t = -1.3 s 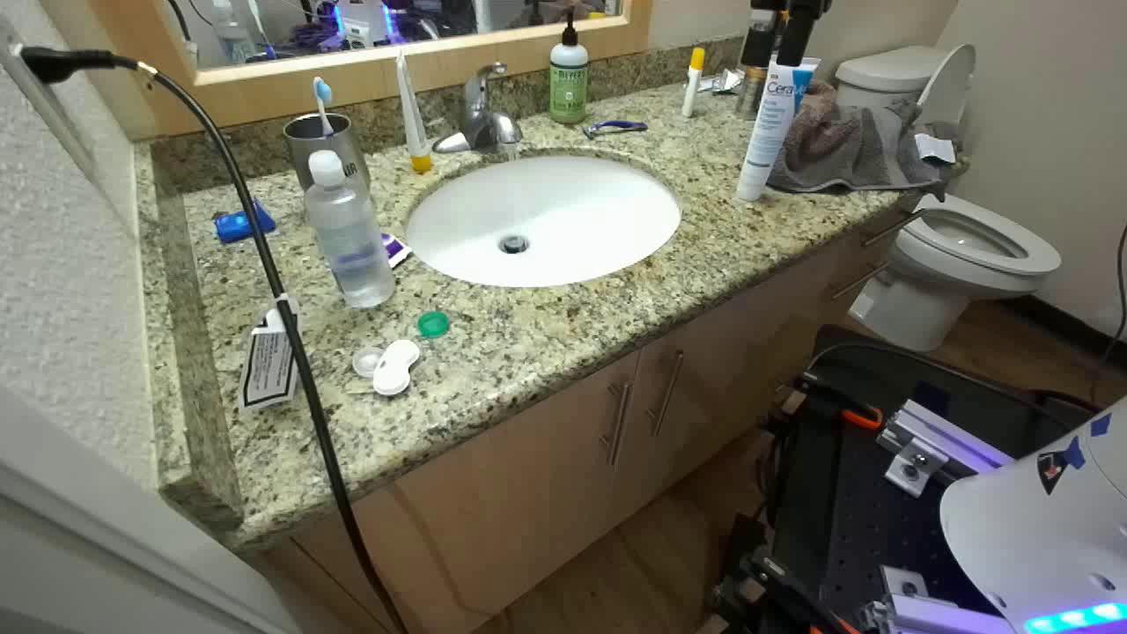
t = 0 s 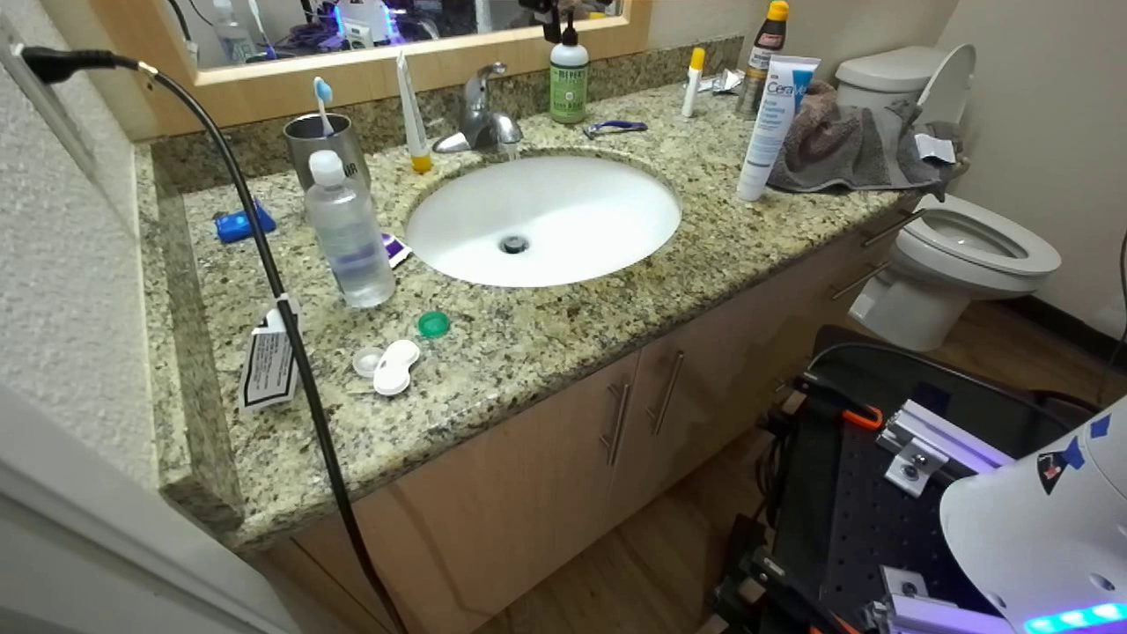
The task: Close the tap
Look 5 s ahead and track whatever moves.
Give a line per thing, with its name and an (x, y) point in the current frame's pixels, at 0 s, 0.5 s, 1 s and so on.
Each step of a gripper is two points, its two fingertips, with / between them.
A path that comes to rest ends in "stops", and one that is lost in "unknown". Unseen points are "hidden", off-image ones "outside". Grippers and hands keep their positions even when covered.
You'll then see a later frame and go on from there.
gripper: (601, 1)/(556, 38) outside/(556, 32) (580, 30)/(526, 44) (563, 30)/(507, 41) (564, 50)/(509, 58) (555, 53)/(499, 56) (568, 65)/(513, 67) (563, 73)/(509, 76) (567, 84)/(512, 96) (561, 62)/(506, 71) (559, 52)/(502, 57)

